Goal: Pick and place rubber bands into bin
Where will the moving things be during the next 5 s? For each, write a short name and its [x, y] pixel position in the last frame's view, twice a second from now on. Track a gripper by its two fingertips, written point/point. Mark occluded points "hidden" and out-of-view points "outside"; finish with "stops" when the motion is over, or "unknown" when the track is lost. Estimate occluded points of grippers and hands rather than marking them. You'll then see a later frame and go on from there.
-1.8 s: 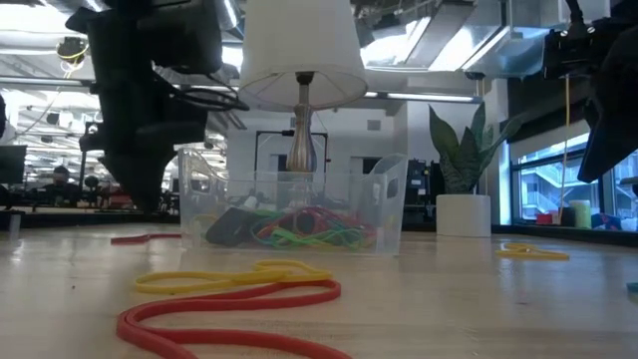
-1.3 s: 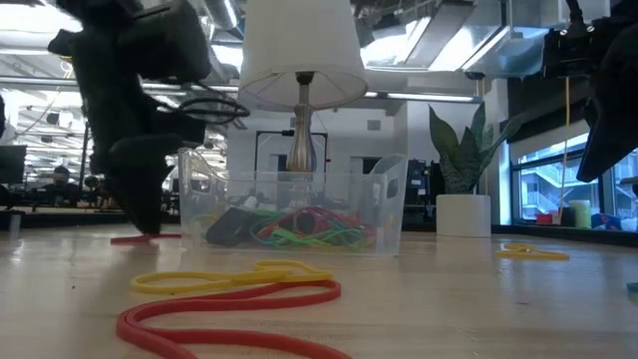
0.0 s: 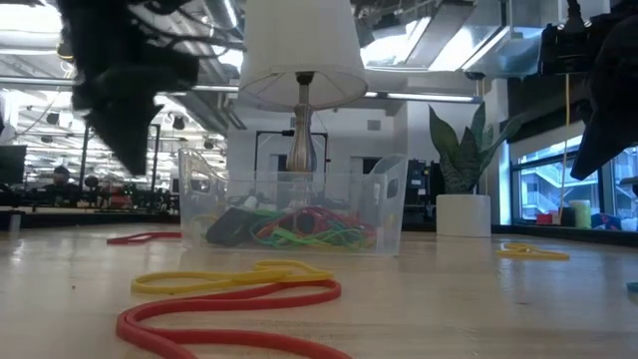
red rubber band: [150, 237] [151, 236] [146, 201] [139, 157] [243, 112] [246, 191] [226, 212] stops
robot's left gripper: [139, 176]/[143, 177] [121, 242]/[129, 243] [123, 251]/[124, 251] [170, 110]/[170, 110] [259, 38]/[259, 38] [265, 154]/[266, 154] [253, 151]/[271, 139] [247, 56]/[250, 46] [166, 84]/[166, 84] [126, 101]/[126, 101] [120, 101]/[120, 101]
robot's right gripper: [582, 176]/[578, 180] [573, 168]/[571, 175] [540, 163]/[550, 175] [510, 163]/[524, 174] [511, 164]/[522, 174] [514, 165]/[519, 172] [516, 166]/[518, 172] [513, 164]/[519, 172] [499, 178]/[507, 182] [517, 240]/[531, 240] [526, 262]/[535, 262]

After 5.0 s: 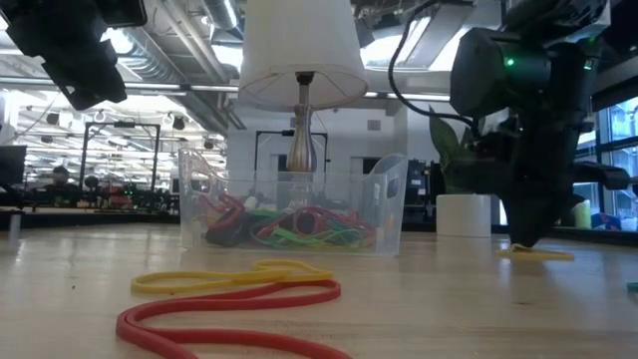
yellow rubber band: [534, 253] [443, 212] [353, 171] [300, 177] [304, 223] stops
green rubber band: hidden hidden hidden hidden hidden hidden hidden hidden hidden [108, 72] [281, 134]
robot's left gripper: [120, 101]/[120, 101] [109, 101]/[109, 100] [109, 102]/[109, 102] [97, 106]/[97, 106] [89, 110]/[89, 109] [73, 56]/[72, 56] [54, 108]/[35, 95] outside outside [174, 43]/[174, 43] [287, 104]/[287, 104]
robot's right gripper: [526, 262]/[535, 262] [499, 191]/[499, 191] [365, 59]/[365, 59] [302, 150]/[304, 150] [304, 122]/[323, 130] [477, 72]/[482, 74] outside outside outside outside outside

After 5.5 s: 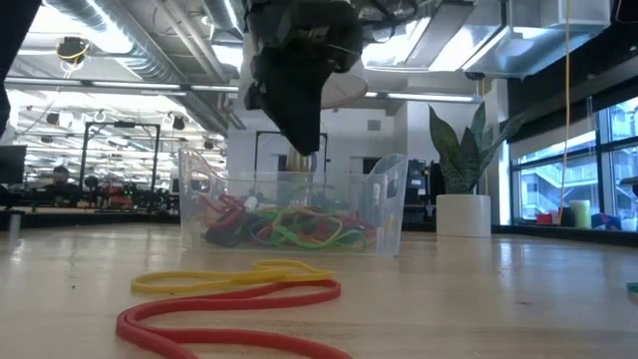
teal rubber band: [634, 288] [634, 288] [634, 288] [634, 288] [633, 288] [627, 290] [620, 291] [613, 293] [618, 293] [626, 250] [523, 146]
robot's left gripper: [308, 156]/[313, 153] [281, 69]/[287, 58] [177, 32]/[177, 32] [107, 69]/[107, 69] [101, 70]/[101, 70] [92, 69]/[92, 69] [94, 69]/[94, 69] [101, 70]/[101, 70] [105, 70]/[105, 70] [106, 71]/[106, 71] [119, 74]/[118, 74]
robot's right gripper: outside outside [636, 66]/[635, 67] outside outside outside outside outside outside outside [505, 30]/[505, 30]

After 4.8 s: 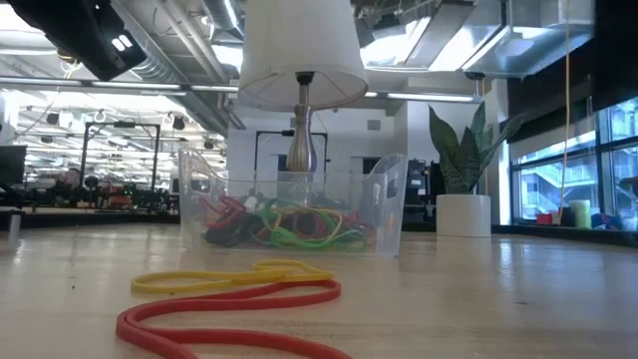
teal rubber band: [630, 186] [363, 85] [304, 151] [310, 208] [315, 222] stops
robot's left gripper: [107, 71]/[107, 71] [119, 74]/[118, 74] [118, 74]/[118, 74] [119, 74]/[118, 74] [112, 68]/[111, 68] [115, 62]/[114, 62] [144, 69]/[144, 69] [141, 69]/[141, 68] stops
robot's right gripper: [615, 116]/[615, 116] outside [316, 89]/[316, 89] [297, 131]/[306, 138] [330, 89]/[345, 104] [601, 45]/[604, 51] outside outside outside [345, 45]/[346, 46] [328, 162]/[337, 162]

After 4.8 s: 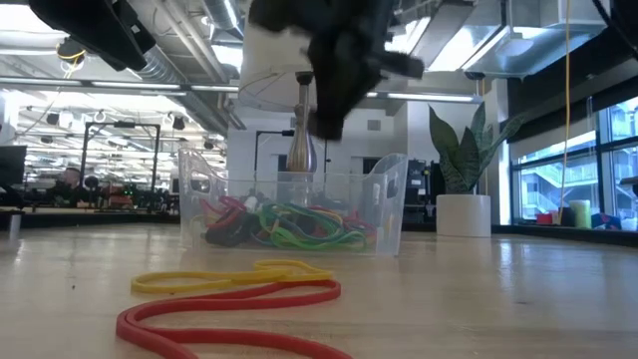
small black band: [325, 126] [344, 211] stops
yellow rubber band: [232, 277] [232, 277] [232, 277] [232, 277] [232, 277] [232, 277] [232, 277] [232, 277] [216, 244] [263, 152] [301, 111]
robot's left gripper: [140, 68]/[140, 68] [138, 68]/[137, 68] [142, 68]/[142, 68] [167, 16]/[167, 16] [205, 14]/[205, 14] [158, 124]/[157, 124] [163, 225]/[147, 234] [163, 296]/[160, 312] [139, 259]/[139, 259] [267, 37]/[267, 37] [313, 20]/[313, 20]
robot's right gripper: [324, 124]/[327, 125] [337, 155]/[355, 156] [408, 54]/[417, 60] outside outside outside outside outside outside outside outside

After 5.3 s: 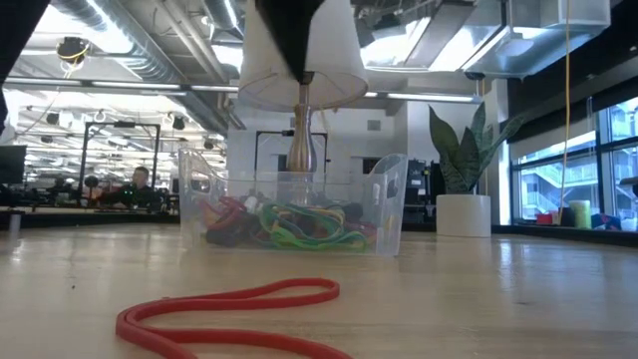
yellow rubber band: [301, 143] [290, 208] [296, 220] stops
robot's left gripper: [298, 76]/[298, 76] [274, 182]/[274, 182] [280, 176]/[284, 179] [311, 72]/[316, 66] outside [206, 8]/[206, 8] outside outside outside outside [134, 8]/[134, 7]

